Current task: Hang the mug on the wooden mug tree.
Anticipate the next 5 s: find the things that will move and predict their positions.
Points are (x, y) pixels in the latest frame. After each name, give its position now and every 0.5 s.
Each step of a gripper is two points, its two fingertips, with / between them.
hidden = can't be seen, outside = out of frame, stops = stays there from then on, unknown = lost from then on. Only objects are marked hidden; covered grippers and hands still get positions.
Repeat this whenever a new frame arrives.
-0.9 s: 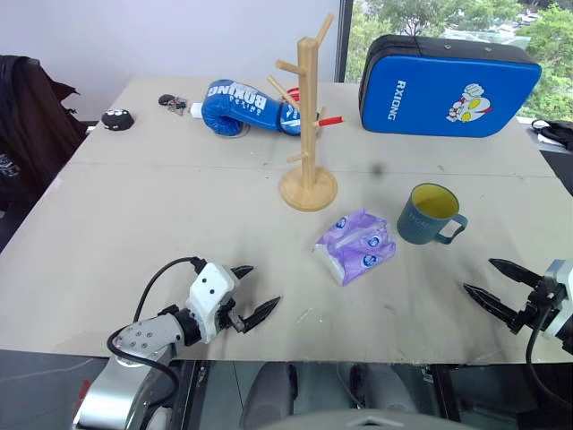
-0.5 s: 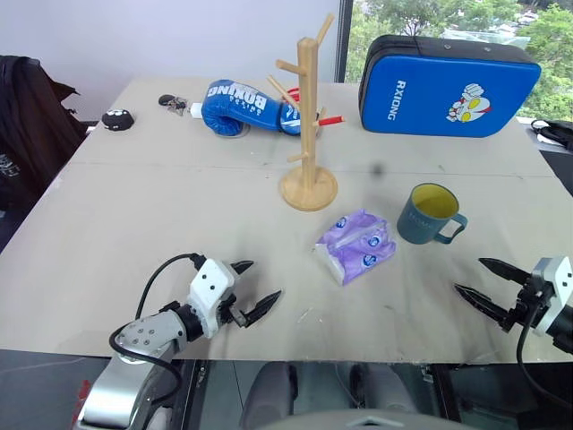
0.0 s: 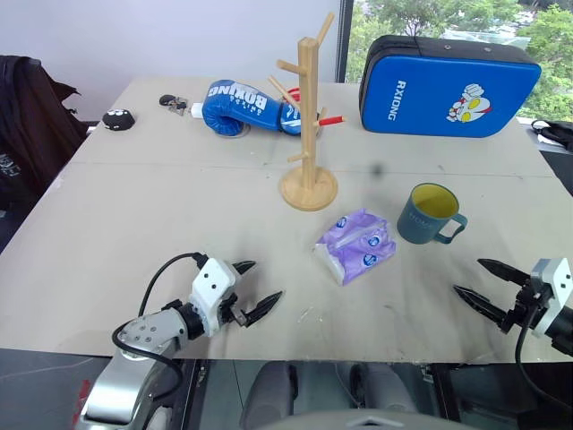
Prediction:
purple tissue pack: (355, 246) (355, 246) (347, 249) (342, 233) (431, 216) (520, 200) stops
teal mug with yellow interior: (429, 213) (429, 213) (429, 213) (429, 213) (429, 213) (429, 213) (426, 211) (425, 210) (427, 212) (428, 210) (423, 177)
left gripper: (257, 262)/(283, 291) (251, 246)/(266, 290) (245, 243)/(257, 294) (248, 232)/(263, 281) (293, 211)/(312, 258) (338, 190)/(361, 235) (333, 220)/(347, 268) (340, 231)/(351, 281) (343, 228)/(355, 279) (340, 221)/(353, 270) (317, 186)/(338, 230)
right gripper: (476, 260)/(453, 287) (364, 213)/(349, 258) (338, 245)/(332, 260) (337, 225)/(331, 232) (431, 190)/(423, 195) (525, 155)/(515, 159) (500, 208)/(469, 216) (471, 242)/(436, 240) (460, 229)/(442, 230) (460, 218)/(452, 223) (457, 170)/(449, 180)

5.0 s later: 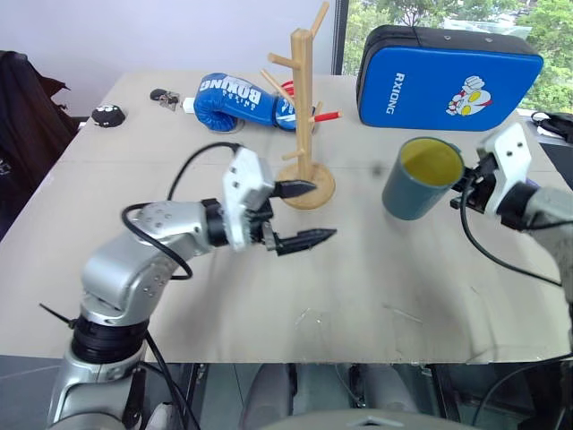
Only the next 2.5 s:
teal mug with yellow interior: (423, 177) (389, 166) (366, 153) (345, 144) (326, 148) (335, 151)
left gripper: (317, 186)/(338, 230) (269, 142)/(294, 185) (264, 141)/(292, 182) (266, 149)/(294, 188) stops
right gripper: (457, 170)/(449, 180) (415, 133)/(414, 144) (387, 115)/(388, 125) (363, 106)/(365, 118) (344, 106)/(341, 128) (369, 79)/(360, 121)

